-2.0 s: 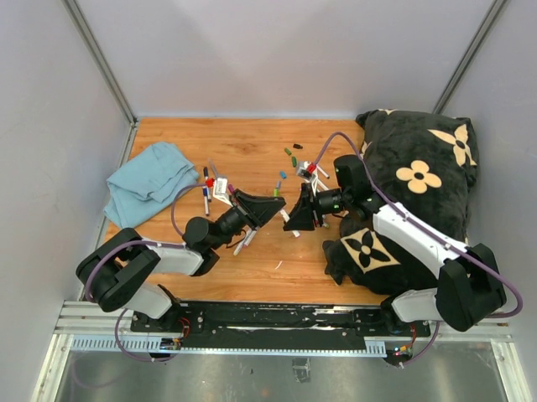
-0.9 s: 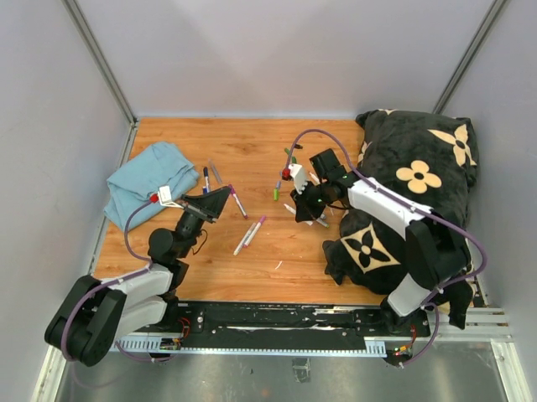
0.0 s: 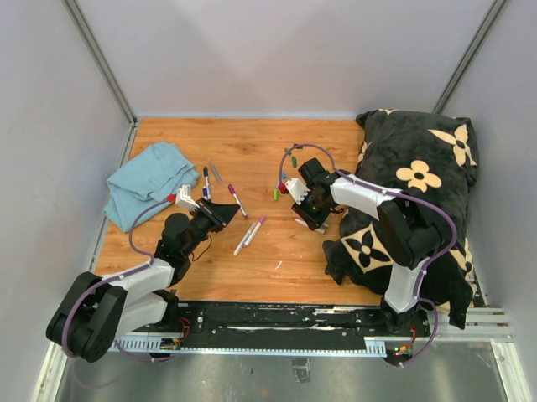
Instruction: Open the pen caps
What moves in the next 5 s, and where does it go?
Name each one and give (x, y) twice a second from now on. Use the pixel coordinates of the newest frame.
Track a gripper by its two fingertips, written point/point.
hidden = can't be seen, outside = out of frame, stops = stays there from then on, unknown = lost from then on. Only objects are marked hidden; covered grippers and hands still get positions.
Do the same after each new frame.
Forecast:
robot's left gripper: (237, 205)/(238, 205) (243, 209)/(244, 208) (258, 207)/(259, 206) (264, 202)/(266, 201) (268, 201)/(271, 200) (263, 200)/(271, 198) (249, 213)/(260, 213) (234, 217)/(256, 219) (224, 214)/(250, 214) (221, 214)/(248, 211) (219, 211)/(246, 206)
robot's right gripper: (311, 229)/(314, 224) (309, 225)/(314, 218) (305, 221)/(310, 212) stops

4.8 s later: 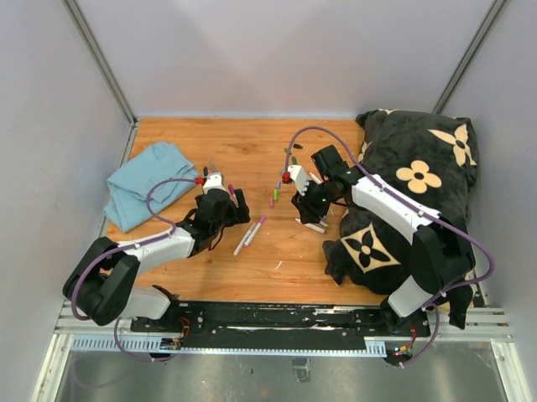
white marker body with purple tip: (239, 203) (239, 203) (239, 203) hidden hidden (246, 212) (253, 211) (254, 213) (256, 215) (261, 219) (265, 219)
purple marker cap: (232, 189) hidden hidden hidden hidden (247, 191) (252, 190) (250, 191) (253, 194) (259, 198) (263, 198)
robot's left gripper: (221, 212)/(247, 208) (225, 205)/(244, 200) (235, 203)/(243, 202) (237, 201)/(240, 200) (230, 212)/(232, 212) (247, 210)/(249, 210) (251, 212)/(252, 213) (254, 212)/(255, 213) (256, 215)/(257, 216) (260, 218)/(261, 219) (265, 220)/(267, 220)
robot's right gripper: (302, 222)/(306, 212) (302, 222)/(306, 213) (302, 222)/(306, 213) (302, 222)/(306, 213) (298, 224)/(302, 215) (296, 226)/(298, 216) (301, 218)/(302, 204) (298, 220)/(300, 205) (293, 226)/(294, 211) (290, 224)/(292, 210) (288, 225)/(290, 211)

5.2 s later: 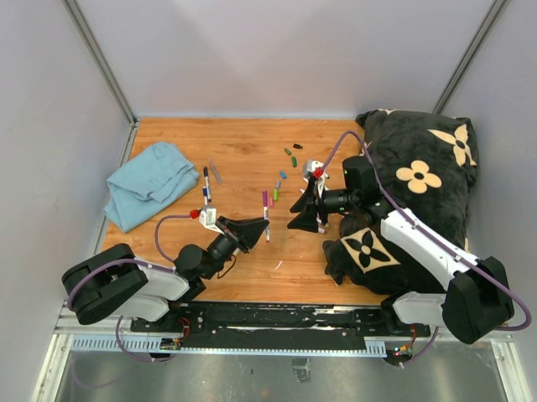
white marker body with purple tip: (267, 219) (271, 217) (276, 216) (281, 211) (284, 212) (287, 217) (289, 222) (290, 222) (290, 222) (291, 221) (292, 218)
purple marker cap: (265, 198) (270, 196) (274, 194) (279, 190) (281, 191) (280, 199) stops
robot's left gripper: (266, 219)/(268, 220) (269, 218)/(271, 218) (275, 215)/(276, 216) (285, 209)/(287, 210) (283, 208)/(286, 211) (255, 209)/(265, 223) (258, 204)/(273, 217) (263, 206)/(279, 211) (264, 200)/(279, 200) (277, 199)/(285, 198) (281, 200)/(284, 200)
robot's right gripper: (287, 225)/(289, 211) (285, 225)/(287, 212) (283, 224)/(285, 211) (281, 223)/(283, 215) (281, 223)/(281, 221) (285, 231)/(285, 228) (289, 234)/(289, 231) stops

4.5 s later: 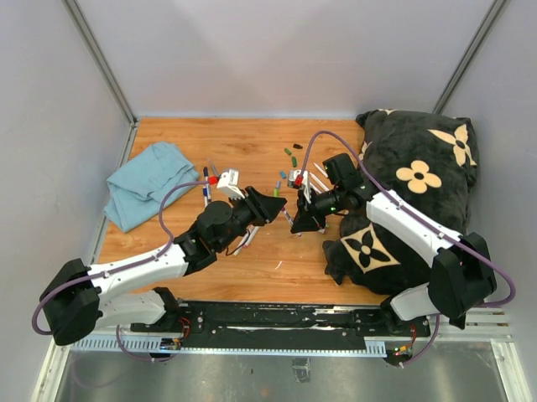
white marker body with purple tip: (291, 221) (292, 217) (293, 213) (293, 210) (292, 212) (291, 213) (290, 214) (290, 214) (290, 213) (299, 221) (305, 231)
purple marker cap: (281, 206) (280, 203) (280, 199) (279, 196) (277, 197) (277, 197) (277, 198) (270, 192) (242, 181) hidden hidden
robot's left gripper: (277, 199)/(285, 198) (281, 200)/(284, 200) (281, 199)/(284, 199) (281, 200)/(289, 199) (283, 196)/(285, 195) (283, 197)/(284, 197) (284, 197)/(285, 197) (282, 197)/(283, 197) (240, 155)/(241, 155) (244, 208)/(245, 207) (257, 209)/(258, 208)
robot's right gripper: (291, 230)/(291, 228) (290, 235)/(291, 227) (286, 231)/(286, 230) (286, 223)/(286, 221) (286, 223)/(286, 221) (283, 230)/(285, 220) (284, 227)/(285, 223) (284, 227)/(284, 225) (288, 227)/(288, 225) (308, 236)/(309, 234) (312, 239)/(314, 235)

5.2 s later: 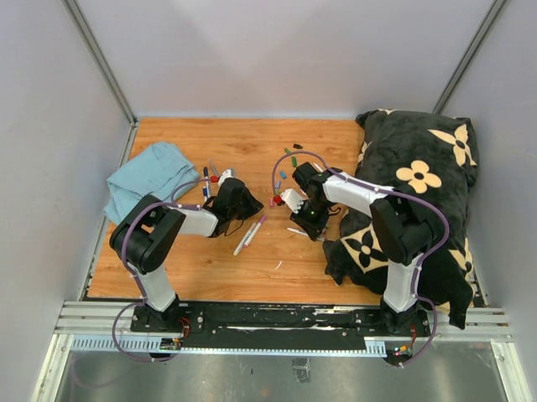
robot's left gripper: (258, 206)/(261, 205) (256, 207)/(262, 203) (244, 205)/(253, 202) (236, 223)/(251, 224) (244, 233)/(259, 237) (243, 241)/(261, 244) stops
robot's right gripper: (313, 239)/(315, 235) (313, 240)/(315, 235) (310, 237)/(314, 229) (306, 230)/(310, 222) stops

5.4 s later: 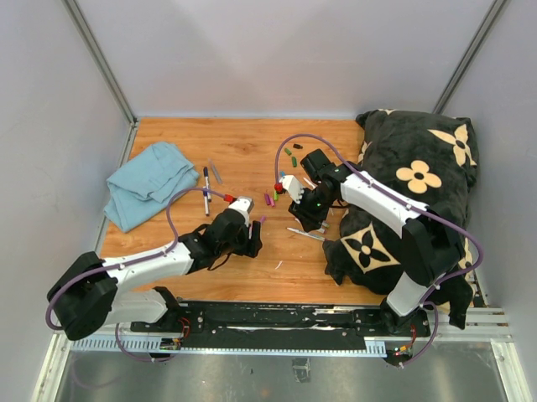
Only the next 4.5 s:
robot's left gripper: (243, 238)/(261, 244) (244, 236)/(262, 241) (249, 235)/(259, 239) (250, 236)/(257, 238) (254, 241)/(259, 243) (254, 244)/(259, 246) (252, 240)/(261, 244) (255, 236)/(265, 241) (257, 235)/(266, 240) (258, 238)/(261, 240)

